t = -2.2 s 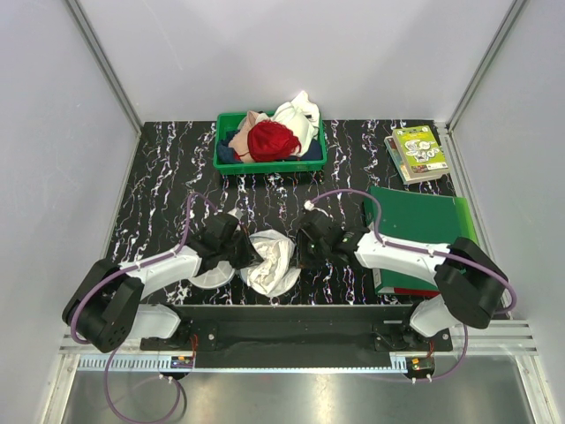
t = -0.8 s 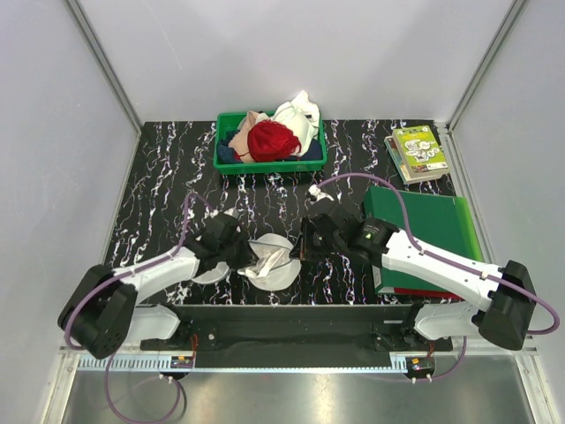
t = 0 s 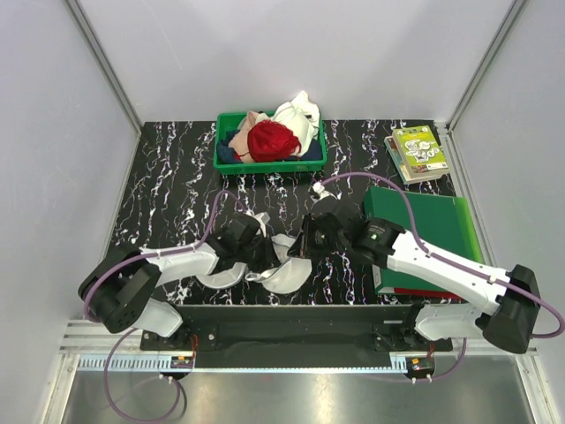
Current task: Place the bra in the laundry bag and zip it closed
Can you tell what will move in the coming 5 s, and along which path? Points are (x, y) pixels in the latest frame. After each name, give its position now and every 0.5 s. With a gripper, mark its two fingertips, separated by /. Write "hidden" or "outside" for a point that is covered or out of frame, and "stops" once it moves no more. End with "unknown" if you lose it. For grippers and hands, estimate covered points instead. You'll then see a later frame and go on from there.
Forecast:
white bra: (277, 262) (282, 259) hidden hidden hidden hidden (286, 254) (288, 253) hidden hidden hidden
white mesh laundry bag: (258, 264) (267, 256) (285, 272) (287, 271) (289, 270) (283, 256) (281, 244) (293, 245) (292, 248) (287, 251) (283, 257)
robot's left gripper: (282, 269)/(283, 268) (266, 249)/(286, 248) (223, 260)/(245, 249) (218, 280)/(234, 268) (232, 268)/(232, 268) (211, 204)/(211, 204) (232, 227)/(232, 227) (284, 243)/(284, 243) (284, 230)/(313, 245) (244, 221)/(269, 223) (267, 234)/(275, 236)
robot's right gripper: (290, 252)/(290, 252) (300, 250)/(300, 250) (302, 251)/(302, 251) (302, 252)/(302, 252) (303, 252)/(303, 252) (306, 246)/(306, 246) (302, 245)/(302, 245) (301, 229)/(301, 229) (311, 236)/(311, 236) (305, 238)/(305, 238) (289, 237)/(289, 237)

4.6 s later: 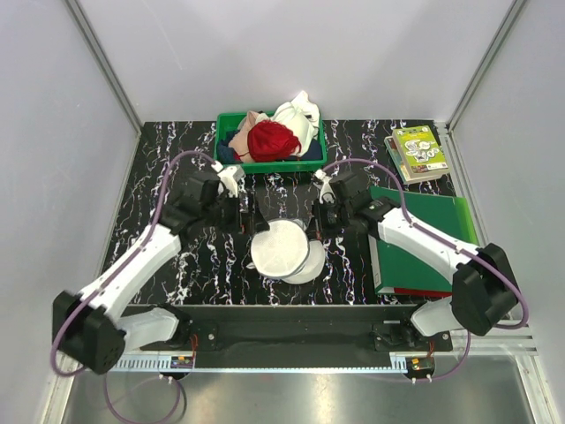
white mesh laundry bag: (286, 252) (283, 258) (276, 259) (262, 247) (259, 246) (266, 245) (291, 235) (305, 232) (307, 232) (300, 233) (281, 236)
robot's left gripper: (244, 224)/(269, 226) (267, 237)/(274, 238) (255, 252)/(255, 252) (234, 243)/(234, 243) (232, 245)/(232, 245) (222, 242)/(235, 232) (258, 261)/(269, 264) (274, 251)/(282, 255) (281, 244)/(285, 245) (266, 236)/(266, 236) (275, 251)/(275, 251)
robot's right gripper: (304, 239)/(304, 239) (288, 235)/(288, 235) (287, 222)/(305, 220) (297, 244)/(318, 253) (261, 257)/(277, 269) (274, 252)/(274, 252) (310, 229)/(310, 229) (309, 232)/(309, 232) (309, 232)/(309, 232) (311, 236)/(311, 236) (296, 212)/(315, 222)

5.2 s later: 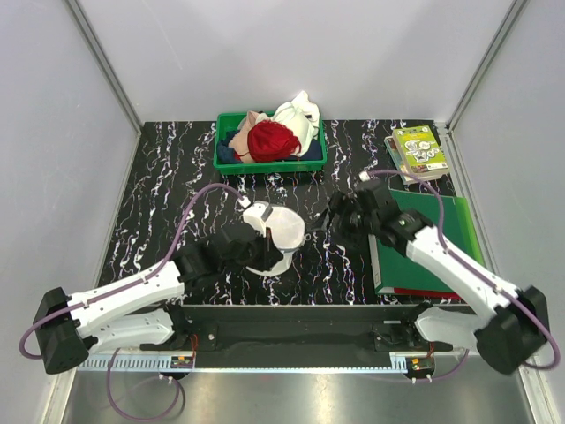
white mesh laundry bag: (276, 240) (280, 237) (284, 234) (286, 232) (288, 231) (289, 230) (290, 227) (290, 234) (285, 237) (279, 234) (284, 235)
robot's left gripper: (282, 255)/(282, 255) (287, 258)/(287, 258) (256, 247)/(256, 247) (255, 253)/(271, 256) (267, 254)/(280, 256) (274, 250)/(286, 253) (283, 238)/(285, 238) (286, 245)/(286, 245) (276, 244)/(276, 244) (275, 250)/(276, 250) (267, 259)/(282, 264)
robot's right gripper: (310, 229)/(329, 239) (293, 245)/(296, 249) (295, 224)/(300, 228) (302, 232)/(320, 242) (295, 237)/(307, 250) (294, 232)/(305, 245) (294, 232)/(303, 242) (294, 228)/(305, 242) (296, 232)/(296, 232) (288, 231)/(288, 231) (298, 232)/(298, 232)

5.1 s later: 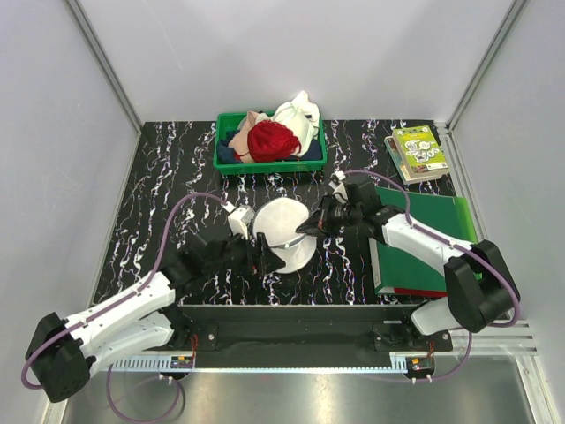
white mesh laundry bag: (284, 235) (290, 231) (289, 220) (289, 213) (287, 213) (284, 214) (280, 217) (273, 230) (281, 245) (286, 247) (283, 239)
robot's left gripper: (266, 258)/(284, 263) (271, 254)/(289, 245) (280, 259)/(293, 242) (285, 251)/(293, 240) (287, 237)/(295, 230) (283, 239)/(289, 235) (280, 236)/(280, 236) (254, 242)/(254, 242) (276, 246)/(276, 246) (285, 256)/(285, 256) (254, 249)/(254, 249)
robot's right gripper: (298, 231)/(298, 231) (301, 229)/(301, 229) (297, 218)/(297, 218) (298, 217)/(298, 217) (296, 217)/(296, 217) (294, 217)/(294, 217) (292, 217)/(292, 217) (285, 219)/(287, 220) (303, 227)/(329, 235) (288, 242)/(288, 243) (284, 226)/(285, 227)

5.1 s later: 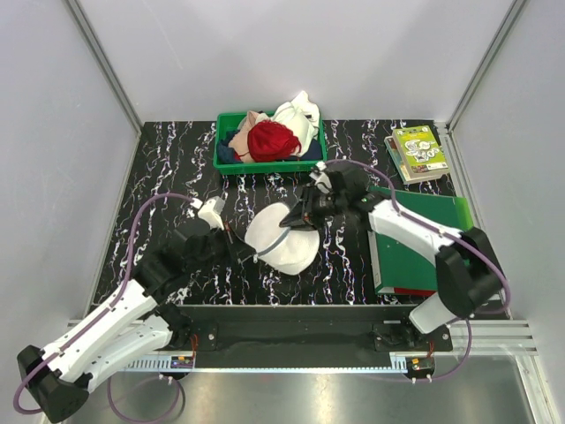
white mesh laundry bag: (282, 238) (291, 247) (301, 249) (294, 250) (297, 247) (301, 246) (304, 245) (278, 237) (268, 254) (268, 256) (277, 244)
robot's left gripper: (255, 250)/(255, 250) (265, 249)/(265, 249) (244, 243)/(245, 243) (262, 268)/(270, 268) (270, 282)/(283, 288) (279, 269)/(293, 274) (285, 266)/(289, 267) (274, 259)/(274, 259) (284, 259)/(284, 259) (286, 260)/(286, 260) (278, 257)/(278, 257)
robot's right gripper: (281, 225)/(284, 227) (296, 228)/(317, 235) (276, 264)/(296, 270) (298, 267)/(316, 277) (305, 255)/(310, 259) (311, 255)/(311, 255) (312, 255)/(312, 255) (309, 242)/(309, 242) (286, 223)/(302, 228) (293, 240)/(305, 249) (290, 241)/(290, 241)

